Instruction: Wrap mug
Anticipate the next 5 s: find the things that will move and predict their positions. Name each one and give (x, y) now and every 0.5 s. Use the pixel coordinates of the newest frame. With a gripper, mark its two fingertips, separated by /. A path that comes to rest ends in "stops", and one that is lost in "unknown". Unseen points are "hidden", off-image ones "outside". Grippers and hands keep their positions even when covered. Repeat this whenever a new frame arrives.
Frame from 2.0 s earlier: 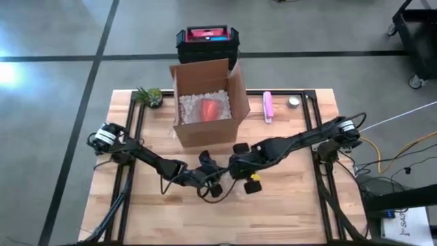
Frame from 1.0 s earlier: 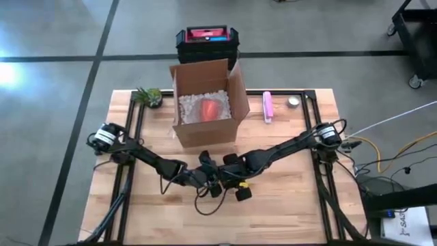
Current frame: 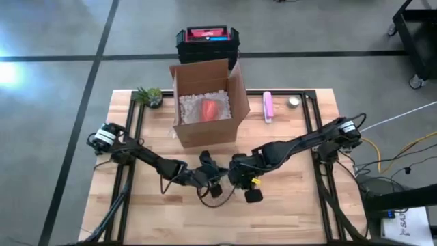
bubble-wrapped yellow mug: (236, 180) (236, 180) (236, 180) (236, 180) (236, 180) (236, 180) (237, 179) (239, 162) (223, 94) (214, 88) (211, 91)
left gripper: (229, 169)/(229, 171) (229, 169)/(229, 171) (229, 169)/(229, 171) (229, 169)/(229, 171) (229, 169)/(229, 171) (228, 172)/(228, 173) (224, 177)/(224, 178) (214, 185)/(214, 187) (213, 194)/(213, 196) stops
right gripper: (238, 181)/(242, 189) (235, 183)/(241, 191) (234, 183)/(241, 192) (233, 182)/(240, 191) (232, 184)/(236, 189) (233, 184)/(235, 187) (237, 184)/(239, 187) (244, 168)/(245, 171) (229, 107)/(229, 110) (214, 92)/(216, 94) (209, 93)/(211, 95)

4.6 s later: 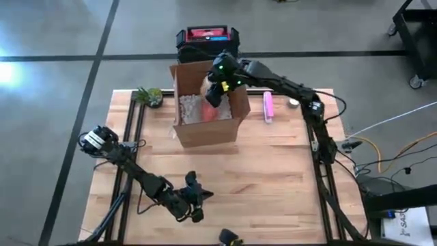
left gripper: (214, 193)/(214, 195) (214, 193)/(214, 195) (214, 193)/(214, 195) (205, 187)/(205, 189) (196, 181)/(196, 183) (185, 164)/(185, 166) (179, 155)/(179, 157) (177, 149)/(177, 151) (174, 144)/(174, 146) stops
right gripper: (211, 89)/(213, 91) (208, 94)/(211, 96) (208, 90)/(214, 94) (232, 110)/(235, 115) (255, 130)/(255, 136) (267, 143)/(266, 147) (270, 150)/(270, 154) (272, 154)/(274, 159) (274, 150)/(275, 154) (274, 146)/(275, 150) (274, 146)/(275, 151)

